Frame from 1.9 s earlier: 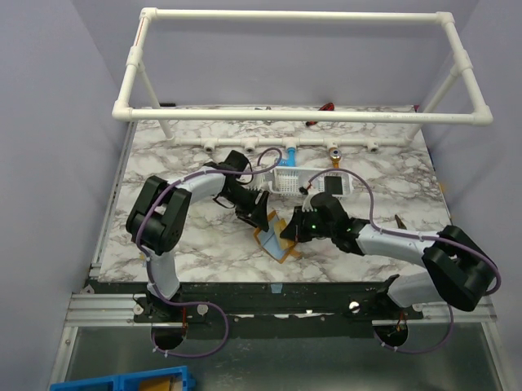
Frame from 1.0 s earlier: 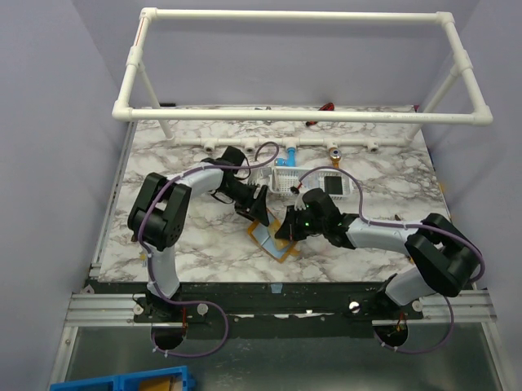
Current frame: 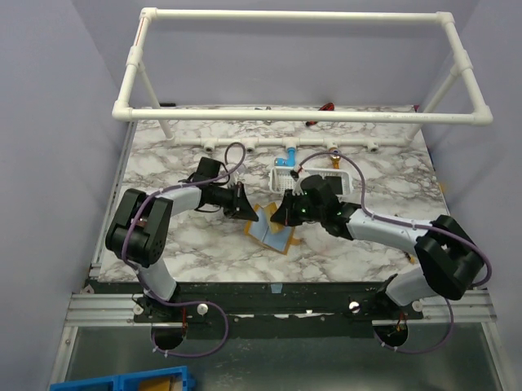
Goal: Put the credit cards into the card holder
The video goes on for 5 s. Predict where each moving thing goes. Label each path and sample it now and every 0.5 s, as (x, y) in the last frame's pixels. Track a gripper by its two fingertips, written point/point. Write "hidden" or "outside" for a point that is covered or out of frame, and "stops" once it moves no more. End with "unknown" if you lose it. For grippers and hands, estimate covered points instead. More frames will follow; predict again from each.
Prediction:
orange card holder with blue sleeves: (270, 230) (260, 225) (258, 225) (255, 227) stops
gold credit card: (274, 218) (267, 221) (265, 222) (260, 222) (259, 223) (261, 224) (263, 226) (263, 227) (259, 228) stops
robot's left gripper: (258, 218)/(258, 218) (245, 215)/(245, 215) (231, 209)/(244, 208) (237, 202)/(247, 212) (242, 213)/(244, 228) (236, 221)/(236, 229) (235, 221)/(235, 229) (235, 222)/(235, 230) (235, 223)/(235, 230) stops
robot's right gripper: (271, 219)/(271, 219) (262, 223)/(262, 223) (264, 224)/(264, 224) (259, 223)/(259, 223) (256, 224)/(256, 224) (255, 226)/(259, 226) (262, 224)/(262, 224) (262, 224)/(262, 224) (259, 227)/(259, 227) (256, 225)/(256, 225) (255, 225)/(255, 225)

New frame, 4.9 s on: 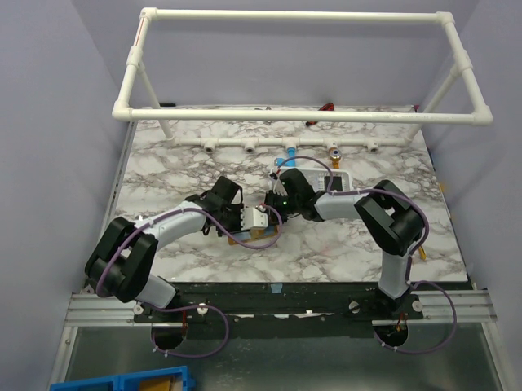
robot's left gripper: (236, 225)/(236, 231) (232, 225)/(231, 234) (234, 229)/(233, 233) (240, 236)/(239, 239) (238, 234)/(235, 241) stops

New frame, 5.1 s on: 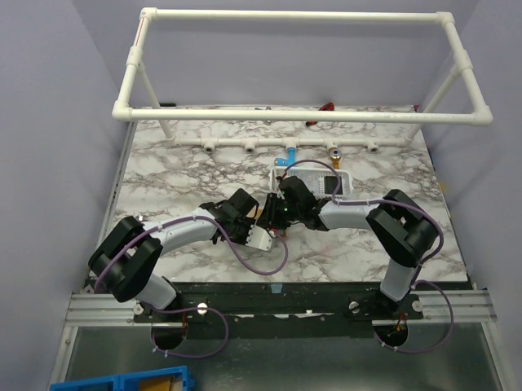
gold credit card: (256, 218) (258, 219) (256, 219) (252, 221) (248, 223) (246, 223) (256, 227) stops
robot's left gripper: (237, 232)/(236, 234) (237, 232)/(236, 234) (237, 231)/(236, 233) (230, 228)/(230, 230) (234, 220)/(234, 223) (233, 218)/(233, 221) (242, 219)/(242, 222) (237, 199)/(237, 206) (225, 165)/(235, 193) (259, 180)/(266, 210) (283, 172)/(288, 198)
robot's right gripper: (257, 224)/(263, 225) (265, 225)/(267, 225) (258, 224)/(259, 224) (260, 219)/(260, 219) (259, 219)/(259, 219) (254, 219)/(254, 219) (271, 230)/(271, 230) (291, 166)/(304, 168) (301, 174)/(318, 177) (305, 180)/(322, 183) (307, 179)/(322, 182)

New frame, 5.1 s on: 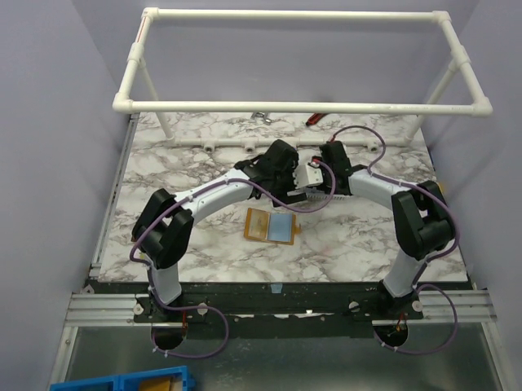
white plastic basket: (311, 184) (311, 190) (312, 191) (312, 191) (311, 191) (309, 190) (308, 190) (307, 189) (306, 189) (306, 191) (305, 197)
robot's left gripper: (283, 172)/(288, 198) (290, 163)/(296, 187) (293, 163)/(296, 186) (295, 165)/(297, 187) (301, 171)/(301, 193) (302, 171)/(302, 194) (295, 176)/(295, 181) (295, 177)/(294, 183) (297, 180)/(296, 187) (299, 180)/(298, 189) (303, 195)/(301, 205)
robot's right gripper: (308, 184)/(323, 187) (312, 195)/(326, 199) (311, 185)/(325, 190) (314, 187)/(320, 190) (315, 190)/(318, 192) (310, 186)/(313, 188) (312, 184)/(318, 188) (311, 187)/(318, 191) (310, 184)/(317, 189) (312, 186)/(316, 190) (318, 196)/(322, 199)

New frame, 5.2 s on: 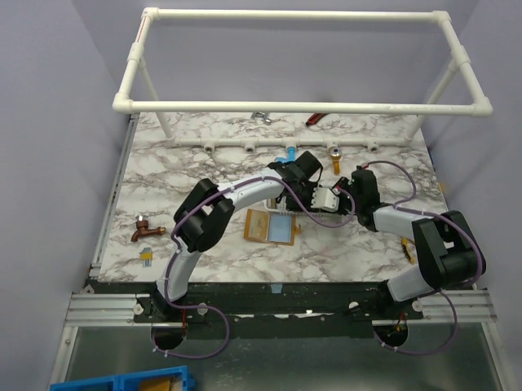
robot's left gripper: (302, 202)/(300, 211) (297, 195)/(297, 204) (298, 191)/(298, 201) (299, 192)/(299, 202) (299, 194)/(299, 204) (302, 189)/(302, 199) (283, 192)/(285, 203) (281, 196)/(284, 207) (287, 187)/(290, 198) (286, 190)/(290, 200) (288, 191)/(294, 198)
robot's right gripper: (319, 198)/(323, 202) (319, 201)/(323, 204) (313, 200)/(317, 204) (309, 200)/(312, 203) (307, 202)/(310, 204) (305, 197)/(311, 200) (294, 194)/(304, 198) (301, 198)/(307, 200) (305, 197)/(305, 197) (308, 198)/(308, 198) (310, 188)/(310, 188)

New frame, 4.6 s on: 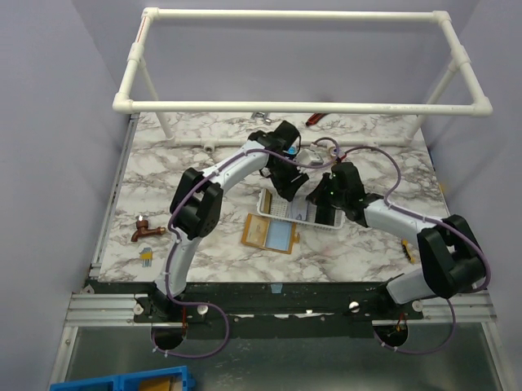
robot's left gripper: (286, 190)/(291, 199) (290, 193)/(295, 199) (288, 205)/(291, 210) (286, 203)/(289, 209) (287, 206)/(290, 211) (296, 207)/(299, 212) (288, 206)/(295, 213) (287, 201)/(294, 208) (287, 204)/(294, 210) (293, 207)/(294, 207) (297, 206)/(297, 206)
robot's right gripper: (308, 197)/(308, 197) (310, 188)/(310, 188) (303, 203)/(309, 205) (302, 210)/(308, 212) (301, 210)/(307, 213) (301, 211)/(307, 213) (303, 210)/(308, 213) (306, 212)/(306, 213) (306, 212)/(306, 213) (306, 213)/(306, 213) (305, 200)/(314, 203)

